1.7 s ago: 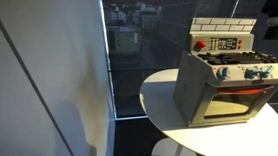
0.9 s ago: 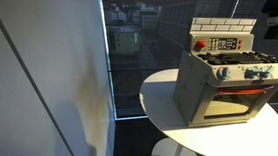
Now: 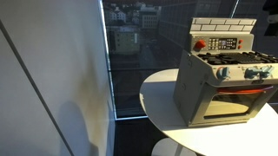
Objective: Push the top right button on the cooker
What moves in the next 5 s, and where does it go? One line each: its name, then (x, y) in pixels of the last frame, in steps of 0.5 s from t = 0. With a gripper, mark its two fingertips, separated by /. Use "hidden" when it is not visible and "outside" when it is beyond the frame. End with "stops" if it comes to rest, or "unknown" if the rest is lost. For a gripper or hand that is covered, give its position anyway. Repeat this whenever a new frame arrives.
black robot gripper: outside outside outside outside outside outside (275, 32)/(276, 38) (273, 33)/(276, 39) (265, 37)/(276, 42) (257, 37)/(276, 42) (253, 36)/(276, 41)

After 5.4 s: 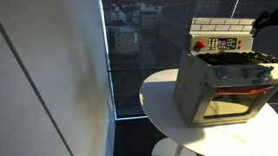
black robot gripper: (253, 37)/(276, 41) (249, 41)/(273, 45) (245, 42)/(268, 46) (243, 42)/(266, 46) (242, 42)/(265, 46) (242, 42)/(264, 46) (242, 42)/(265, 46) (245, 43)/(268, 47) (253, 42)/(273, 47) (261, 42)/(276, 46) outside

